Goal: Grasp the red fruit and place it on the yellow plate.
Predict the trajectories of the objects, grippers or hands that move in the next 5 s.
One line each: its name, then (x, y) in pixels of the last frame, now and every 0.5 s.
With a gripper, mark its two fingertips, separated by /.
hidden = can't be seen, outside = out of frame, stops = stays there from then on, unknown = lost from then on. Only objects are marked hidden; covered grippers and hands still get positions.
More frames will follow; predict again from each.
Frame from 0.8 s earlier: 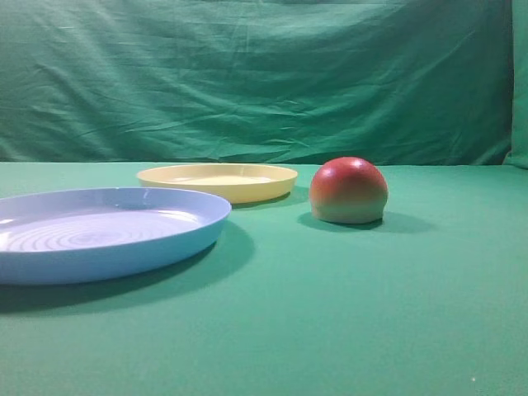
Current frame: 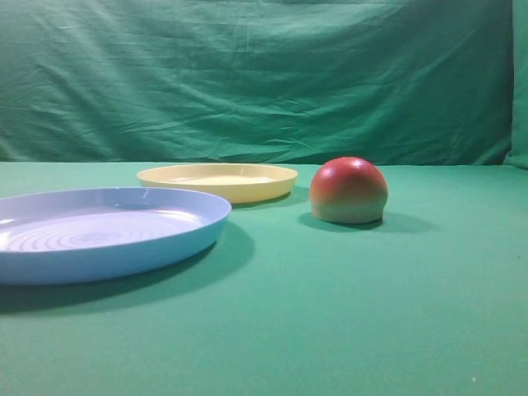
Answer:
red fruit: (348, 191) (348, 191) (348, 191) (348, 191) (348, 191) (348, 191) (348, 191) (348, 191) (341, 189) (305, 181) (268, 173)
black gripper: outside outside outside outside outside outside (382, 89)/(415, 84) (324, 154)/(394, 143) (311, 217)/(375, 201) (273, 192)/(337, 177) (236, 168)/(300, 154)

